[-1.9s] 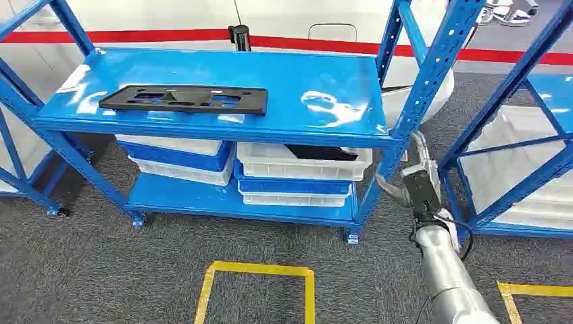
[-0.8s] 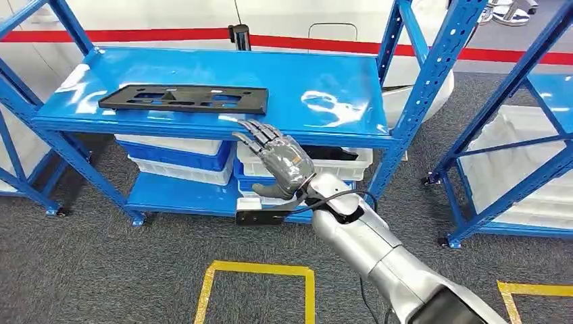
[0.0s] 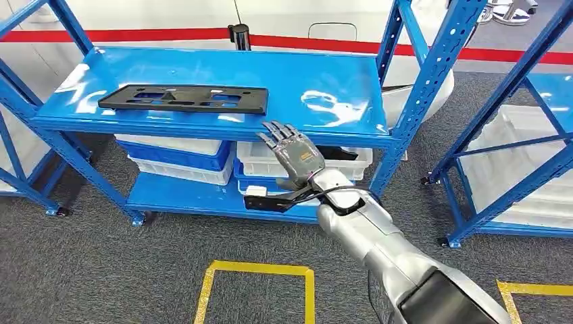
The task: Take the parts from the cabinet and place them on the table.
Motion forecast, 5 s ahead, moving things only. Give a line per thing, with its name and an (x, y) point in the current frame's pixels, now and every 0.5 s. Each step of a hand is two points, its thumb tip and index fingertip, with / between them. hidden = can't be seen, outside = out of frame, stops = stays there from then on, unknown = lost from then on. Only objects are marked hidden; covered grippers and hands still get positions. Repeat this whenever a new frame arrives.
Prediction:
black license plate holder: (185, 98) (187, 97) (178, 101) (169, 106) (161, 110) (165, 111) (164, 115) (167, 119) (173, 125) (172, 132) (170, 140)
right robot hand: (277, 181)/(259, 134) (270, 175)/(249, 127) (266, 173)/(245, 124) (262, 170)/(241, 121) (245, 177)/(217, 128) (233, 182)/(202, 136) (227, 183)/(193, 138) (225, 184)/(189, 138) (227, 183)/(192, 139) (234, 176)/(212, 139) (240, 172)/(223, 142)

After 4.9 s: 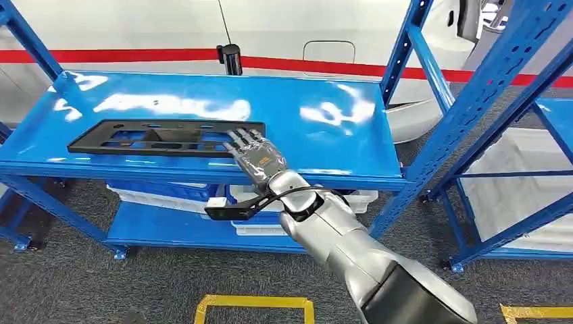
black license plate holder: (173, 138) (158, 147) (156, 151) (155, 155) (155, 157) (154, 157) (155, 155) stops
right robot hand: (240, 173)/(224, 143) (238, 167)/(221, 138) (238, 167)/(223, 138) (238, 167)/(226, 138) (239, 167)/(230, 144) (239, 167)/(230, 146) (239, 167)/(224, 139) (239, 167)/(219, 132) (237, 170)/(216, 137) (232, 176)/(209, 147) (225, 183)/(200, 153)

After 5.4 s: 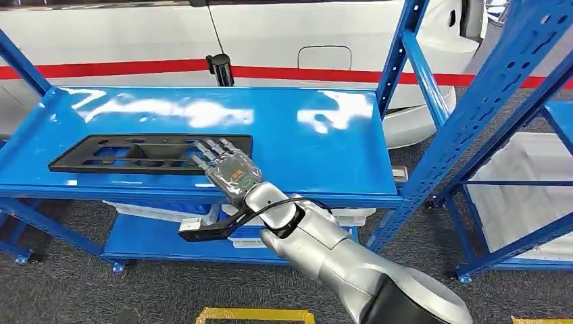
black license plate holder: (157, 153) (157, 153) (157, 153) (150, 158) (142, 166) (126, 179) (120, 177) stops
right robot hand: (220, 189)/(192, 158) (218, 190)/(190, 159) (218, 191)/(190, 159) (219, 188)/(193, 155) (220, 185)/(195, 152) (218, 186)/(195, 156) (222, 182)/(204, 160) (242, 166)/(220, 134) (263, 151)/(236, 107) (280, 138)/(252, 87) (291, 129)/(268, 77)

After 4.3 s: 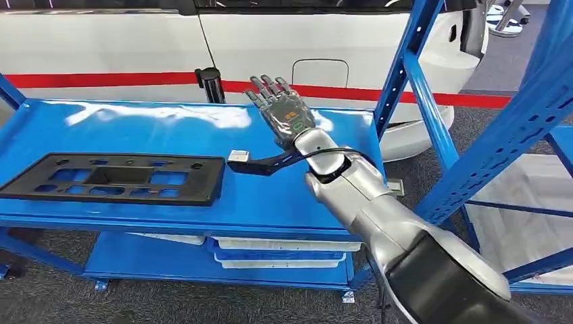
black license plate holder: (118, 179) (118, 179) (118, 179) (118, 179) (118, 179) (120, 178) (130, 176) (138, 174) (139, 174) (134, 176) (132, 176)
right robot hand: (275, 141)/(245, 91) (286, 132)/(261, 81) (298, 124)/(278, 70) (310, 115)/(294, 60) (309, 125)/(292, 70) (311, 138)/(293, 84) (321, 162)/(300, 111) (331, 185)/(309, 137) (334, 195)/(311, 149) (323, 212)/(298, 166) (305, 232)/(274, 190)

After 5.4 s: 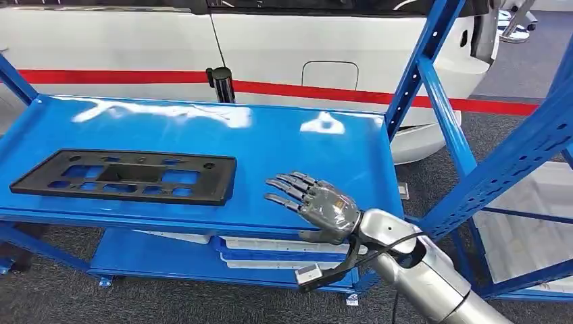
right robot hand: (299, 235)/(265, 196) (266, 237)/(226, 204) (242, 237)/(198, 207) (232, 234)/(188, 205) (225, 230)/(179, 200) (215, 217)/(172, 186) (206, 207)/(161, 176) (203, 210)/(157, 179) (202, 212)/(158, 182) (207, 211)/(168, 181) (212, 209)/(177, 179)

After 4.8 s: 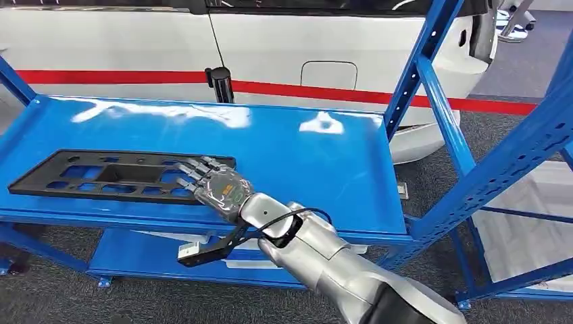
black license plate holder: (131, 176) (131, 176) (131, 176) (130, 178) (116, 190) (104, 204) (107, 207) (109, 207) (110, 208) (111, 208) (116, 206)
right robot hand: (212, 209)/(177, 180) (213, 208)/(177, 177) (214, 206)/(179, 175) (216, 206)/(182, 175) (217, 206)/(183, 176) (216, 204)/(189, 179) (217, 198)/(192, 173) (219, 193)/(188, 162) (229, 182)/(193, 143) (246, 162)/(213, 110) (266, 146)/(240, 81)

